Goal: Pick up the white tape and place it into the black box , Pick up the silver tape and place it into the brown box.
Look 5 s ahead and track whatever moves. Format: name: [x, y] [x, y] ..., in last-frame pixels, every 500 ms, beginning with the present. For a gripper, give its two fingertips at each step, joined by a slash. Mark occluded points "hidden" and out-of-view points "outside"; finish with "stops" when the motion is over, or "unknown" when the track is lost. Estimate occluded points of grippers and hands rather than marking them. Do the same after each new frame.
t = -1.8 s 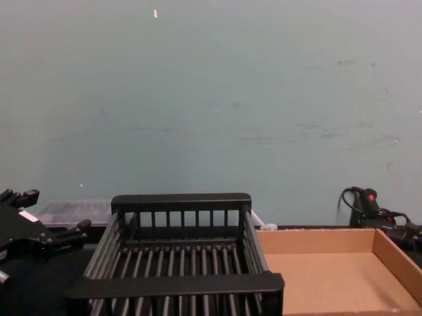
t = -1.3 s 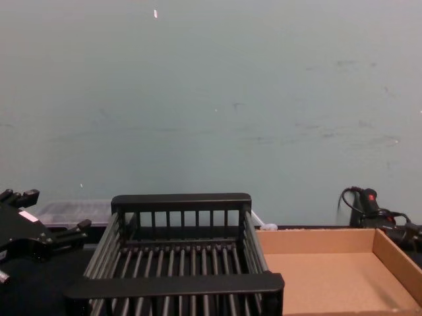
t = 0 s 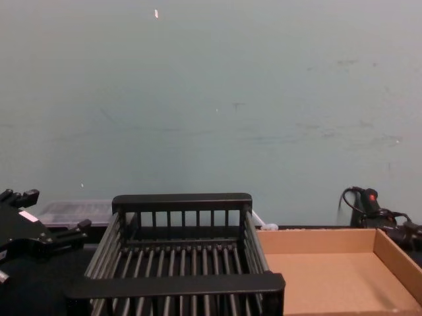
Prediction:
robot's right gripper: [408, 221]/outside [408, 226]/outside outside outside outside outside outside outside outside outside outside

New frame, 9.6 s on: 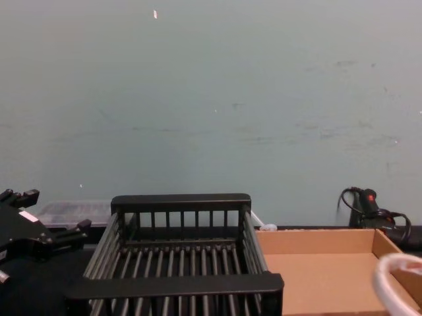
white tape roll: [421, 296] [376, 263] [330, 241] [279, 226] [245, 218] [224, 213] [202, 208] [198, 235] [198, 271] [198, 285] [198, 285]
robot's right gripper: outside [389, 237]/[394, 235] [347, 218]/[352, 216] [299, 205]/[304, 203] [253, 194]/[258, 192] [225, 187]/[231, 185] [218, 187]/[223, 185] [212, 189]/[226, 184] [201, 192]/[235, 181] [197, 194]/[239, 179] [195, 196]/[238, 181]

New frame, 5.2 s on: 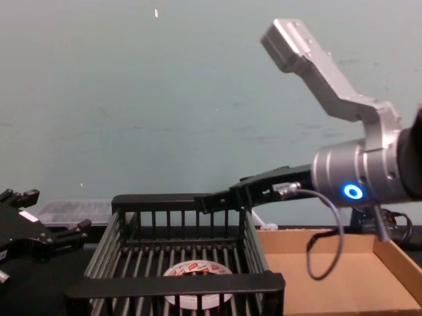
robot's right gripper: [201, 197]/[244, 182] [216, 205]/[263, 188] [244, 222]/[295, 203] [292, 254]/[343, 231] [306, 310]/[358, 279] outside outside outside outside outside outside

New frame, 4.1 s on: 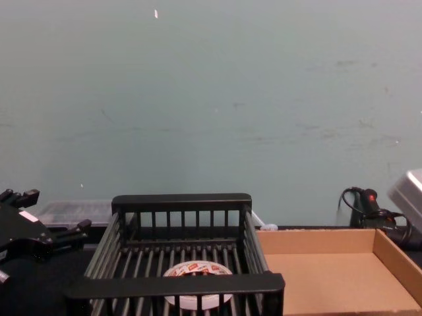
silver tape roll: hidden hidden hidden hidden hidden hidden hidden [313, 313] [326, 276] [335, 261] [344, 247]
robot's right gripper: outside outside outside outside outside outside outside [320, 297]/[332, 292] [336, 257]/[347, 254] [354, 241]/[366, 238] [358, 235]/[369, 233]

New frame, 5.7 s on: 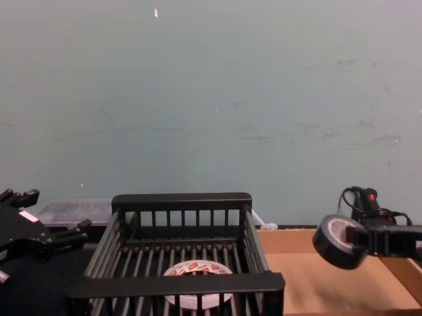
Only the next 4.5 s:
silver tape roll: [341, 242] [336, 243] [325, 250] [329, 258] [342, 269] [351, 273] [348, 272] stops
robot's right gripper: [352, 230]/[362, 230] [347, 231]/[357, 231] [336, 238]/[345, 238] [333, 237]/[349, 237] [323, 237]/[359, 237] [318, 237]/[364, 237] [318, 238]/[364, 238] [322, 228]/[369, 227] [328, 221]/[379, 213] [336, 222]/[391, 210]

